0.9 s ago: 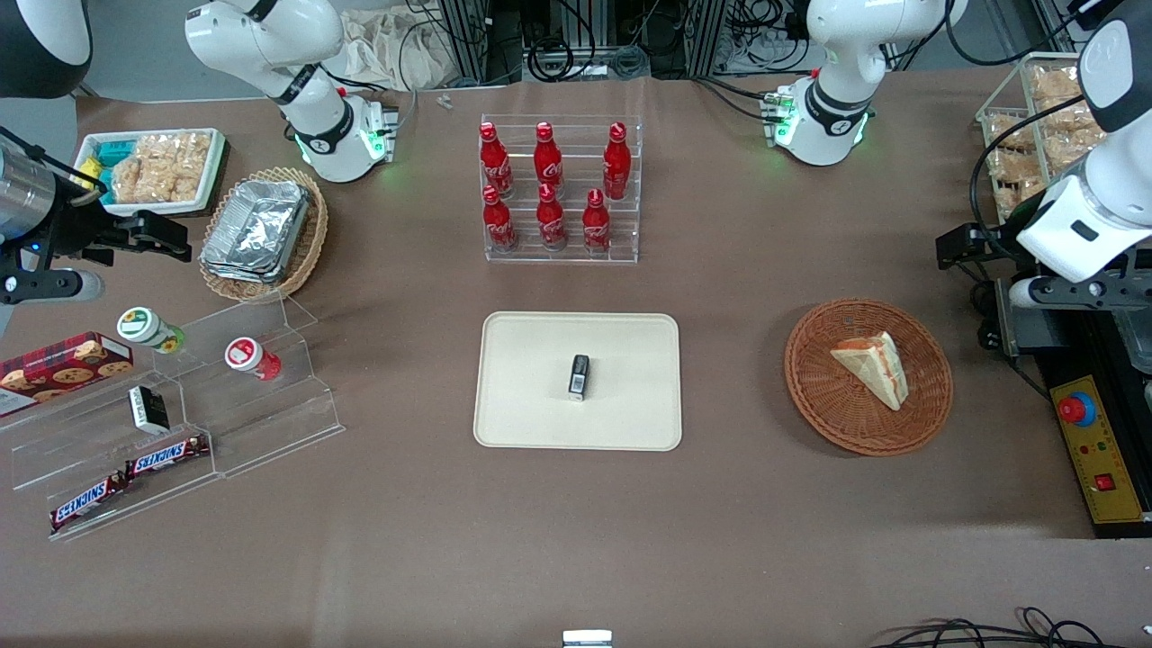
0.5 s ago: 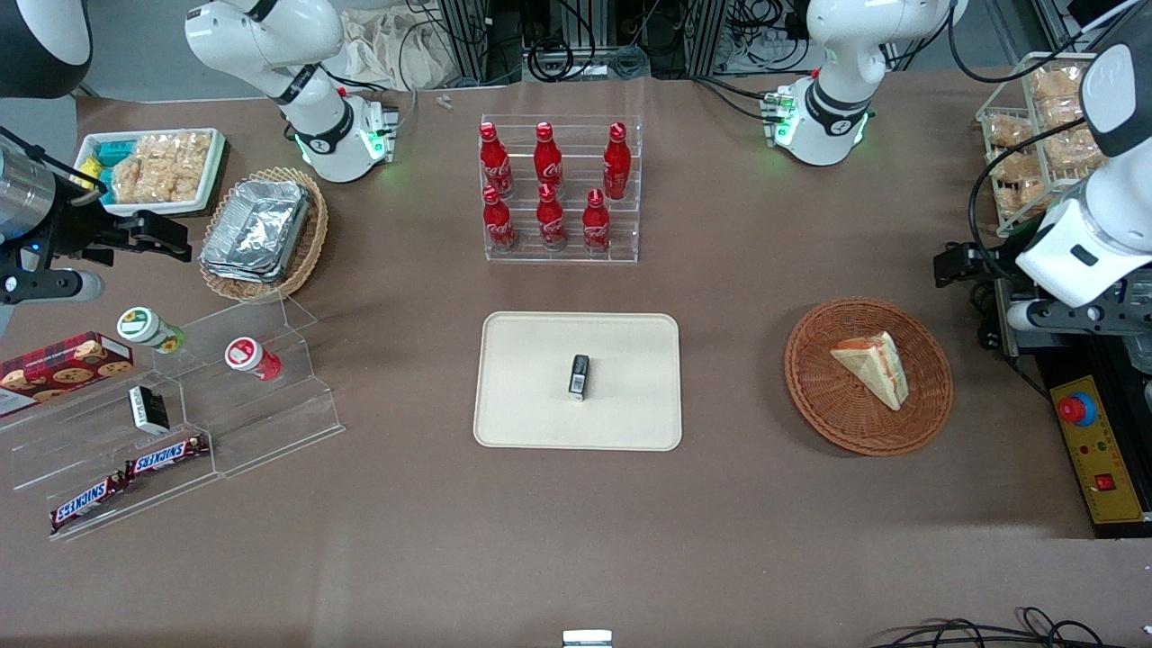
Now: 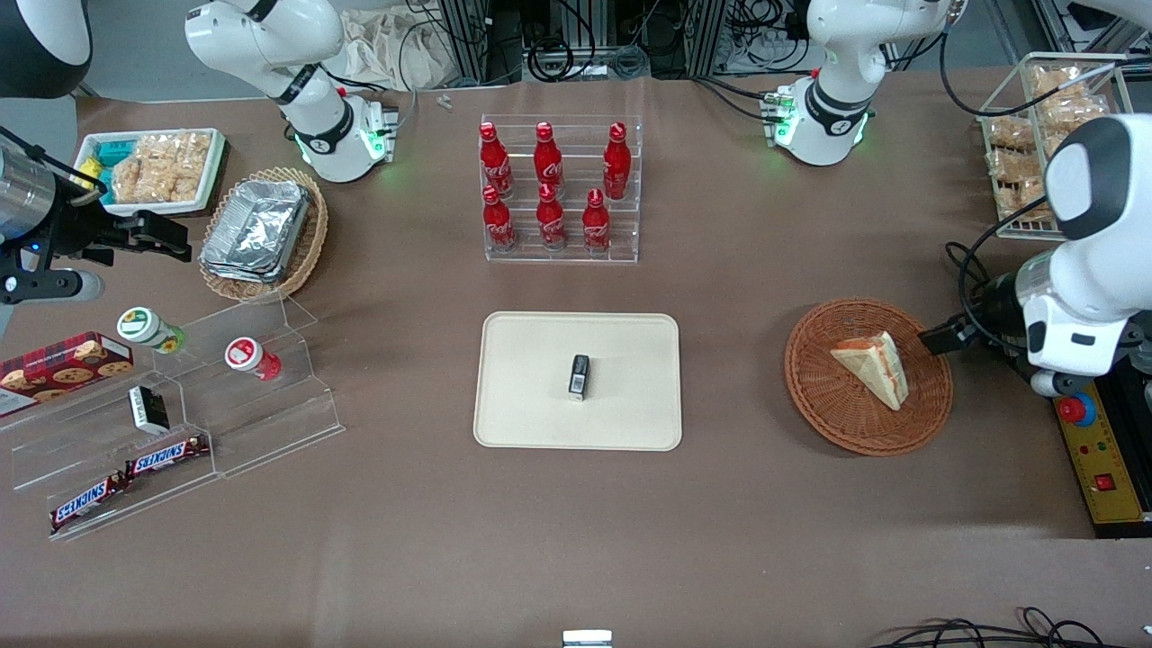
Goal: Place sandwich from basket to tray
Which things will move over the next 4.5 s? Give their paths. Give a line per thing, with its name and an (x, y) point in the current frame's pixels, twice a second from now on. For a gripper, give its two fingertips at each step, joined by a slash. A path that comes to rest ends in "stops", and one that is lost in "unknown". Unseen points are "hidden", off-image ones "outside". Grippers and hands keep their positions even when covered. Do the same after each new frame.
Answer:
triangular sandwich: (875, 367) (875, 367) (875, 367) (875, 367) (880, 374) (902, 359) (778, 359) (682, 369) (653, 379) hidden
gripper: (930, 346)/(977, 313) (894, 376)/(924, 339) (874, 380)/(900, 343) (868, 380)/(894, 344) (875, 373)/(887, 359) (916, 354)/(923, 346) (775, 335)/(786, 331) (672, 350)/(681, 349) (650, 360)/(659, 360) (644, 384)/(678, 382)

